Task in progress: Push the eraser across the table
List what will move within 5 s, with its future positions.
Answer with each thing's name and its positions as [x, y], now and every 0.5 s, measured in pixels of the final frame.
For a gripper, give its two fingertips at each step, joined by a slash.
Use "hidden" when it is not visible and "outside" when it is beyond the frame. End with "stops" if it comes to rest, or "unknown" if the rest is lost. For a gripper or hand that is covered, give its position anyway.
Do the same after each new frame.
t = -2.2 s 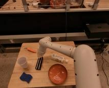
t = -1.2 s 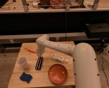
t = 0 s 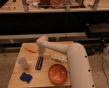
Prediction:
black striped eraser: [39, 63] [39, 64] [39, 65] [38, 66] [38, 67] [38, 67] [38, 68] [38, 69] [38, 69] stops
robot's right gripper: [40, 55]/[39, 55] [40, 56]/[38, 56] [39, 57]/[37, 57] [38, 58]/[36, 58] [38, 59]/[36, 58] [38, 59]/[36, 59] [38, 60]/[36, 60] [38, 60]/[36, 60] [38, 61]/[36, 61] stops

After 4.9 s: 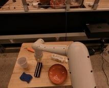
black striped eraser: [38, 70] [38, 70] [38, 70] [38, 71] [38, 71] [38, 72] [38, 72] [38, 72] [38, 73] [38, 73] [38, 74]
robot's right gripper: [38, 61]/[37, 61] [39, 62]/[37, 61] [39, 62]/[37, 62] [39, 62]/[37, 62] [39, 62]/[37, 62] [39, 63]/[37, 63] [39, 63]/[37, 63] [39, 63]/[37, 63] [39, 64]/[37, 64] [39, 64]/[38, 64] [40, 65]/[38, 65]

